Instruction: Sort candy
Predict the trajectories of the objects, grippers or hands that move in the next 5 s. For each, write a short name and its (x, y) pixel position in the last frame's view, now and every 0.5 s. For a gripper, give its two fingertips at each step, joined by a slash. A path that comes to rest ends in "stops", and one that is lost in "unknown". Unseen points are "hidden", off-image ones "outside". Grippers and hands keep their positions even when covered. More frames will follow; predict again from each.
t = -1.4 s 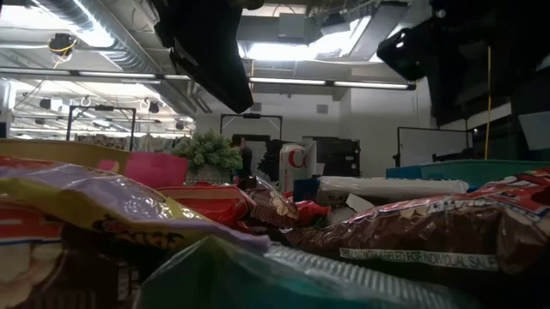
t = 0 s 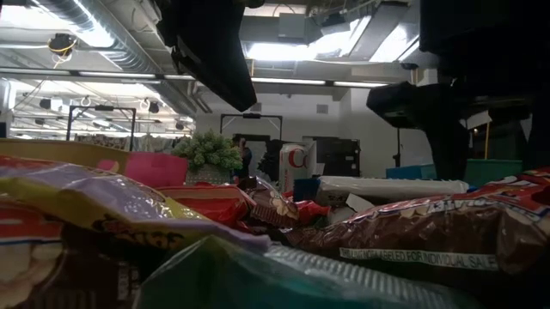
robot's left gripper: (248, 110)/(252, 106) (248, 110)/(252, 106) (248, 110)/(252, 106) (248, 110)/(252, 106) (248, 109)/(253, 105) (249, 109)/(253, 105) (255, 105)/(260, 100) stops
robot's right gripper: (525, 227)/(454, 213) (511, 224)/(475, 217) (509, 224)/(478, 218) (523, 189)/(453, 182) (504, 215)/(445, 202) (490, 222)/(450, 211) (474, 218)/(465, 216) (500, 240)/(456, 228) (477, 239)/(472, 237) (484, 191)/(483, 191) (485, 124)/(485, 124)

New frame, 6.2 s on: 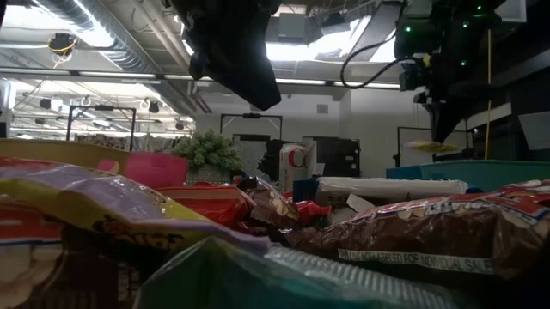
robot's left gripper: (270, 108)/(277, 104) (271, 108)/(277, 104) (324, 81)/(332, 69) (369, 128)/(368, 128) (356, 184)/(348, 195) (355, 211)/(347, 225) (355, 213)/(350, 221) (380, 184)/(378, 189) (373, 141)/(371, 144) (365, 151)/(366, 152) (379, 194)/(385, 197)

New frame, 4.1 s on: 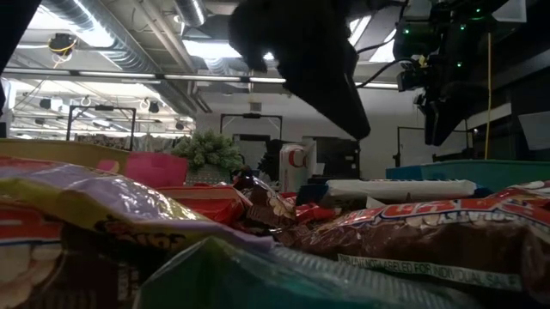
silver wrapped candy bar: hidden hidden hidden hidden hidden (307, 136) (173, 98) (97, 80) (53, 92) hidden hidden
robot's left gripper: (368, 133)/(366, 135) (366, 163)/(367, 164) (380, 202)/(387, 207) (367, 216)/(371, 223) (366, 215)/(369, 217) (356, 128)/(358, 124) (189, 119)/(182, 115) (123, 102)/(111, 100) (72, 110)/(63, 110) (62, 138)/(57, 141) (109, 145)/(109, 141)
robot's right gripper: (434, 143)/(427, 142) (434, 143)/(427, 142) (434, 143)/(427, 141) (434, 143)/(427, 141) (434, 143)/(427, 141) (433, 143)/(426, 141) (433, 143)/(426, 141) (433, 143)/(426, 141) (433, 142)/(426, 142) (420, 135)/(413, 138) (399, 91)/(385, 102)

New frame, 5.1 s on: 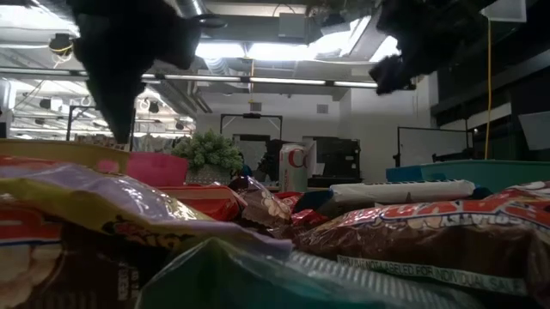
white and blue candy bar: hidden hidden hidden hidden hidden hidden hidden (348, 190) (342, 188) (335, 186) (331, 185)
robot's left gripper: (123, 144)/(123, 137) (191, 122)/(198, 105) (231, 101)/(239, 80) (231, 101)/(239, 80) (231, 101)/(239, 80) (231, 101)/(239, 80) (231, 101)/(239, 80) (233, 94)/(233, 74) (253, 69)/(253, 47) (265, 105)/(266, 98) (294, 145)/(298, 154)
robot's right gripper: (397, 77)/(379, 89) (418, 41)/(384, 55) (429, 110)/(389, 117) (396, 167)/(357, 165) (383, 214)/(349, 205) (394, 222)/(359, 214) (380, 217)/(361, 213) (352, 192)/(337, 189) (348, 191)/(333, 187) (342, 188)/(328, 185) (331, 180)/(319, 178)

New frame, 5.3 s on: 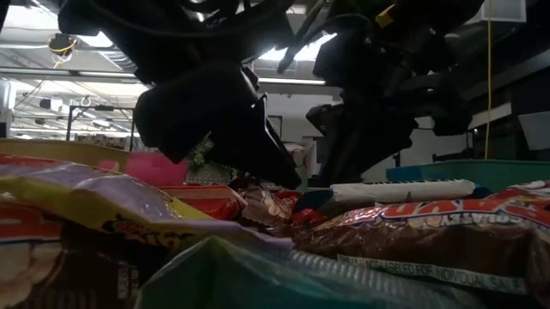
white and blue candy bar: hidden hidden hidden hidden hidden hidden (326, 155) (323, 144) (320, 144) (254, 130) (189, 116)
robot's left gripper: (296, 169)/(299, 184) (299, 170)/(302, 183) (299, 170)/(302, 183) (299, 169)/(302, 182) (300, 169)/(303, 181) (312, 157)/(317, 167) (314, 148)/(317, 163) (313, 144)/(315, 160) (313, 150)/(314, 157) (313, 150)/(314, 152) (203, 116)/(202, 116)
robot's right gripper: (333, 181)/(321, 179) (365, 192)/(353, 195) (376, 205)/(344, 202) (368, 227)/(349, 221) (367, 222)/(356, 220) (354, 179)/(342, 182) (339, 150)/(329, 157) (344, 143)/(334, 154) (336, 146)/(328, 155) (333, 146)/(320, 159) (366, 134)/(344, 147)

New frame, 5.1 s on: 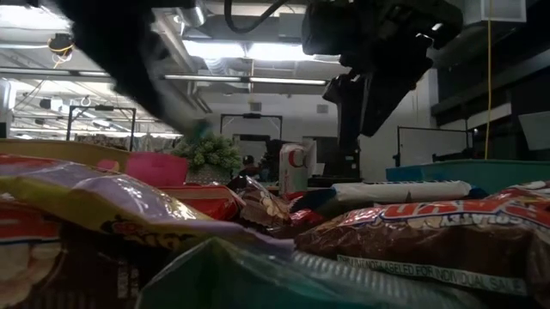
white and blue candy bar: hidden hidden hidden hidden hidden hidden hidden (415, 162) (345, 72) (330, 18) hidden
robot's left gripper: (162, 115)/(161, 115) (50, 124)/(46, 124) (101, 121)/(98, 119) (131, 113)/(128, 107) (132, 112)/(130, 106) (145, 108)/(144, 104) (168, 95)/(166, 87) (196, 66)/(188, 55) outside outside outside
robot's right gripper: (365, 134)/(344, 146) (374, 138)/(352, 149) (407, 168)/(392, 179) (446, 209)/(428, 205) (444, 227)/(428, 219) (435, 224)/(429, 221) (421, 214)/(414, 212) (395, 161)/(383, 165) (316, 58)/(308, 77) outside/(286, 5) outside

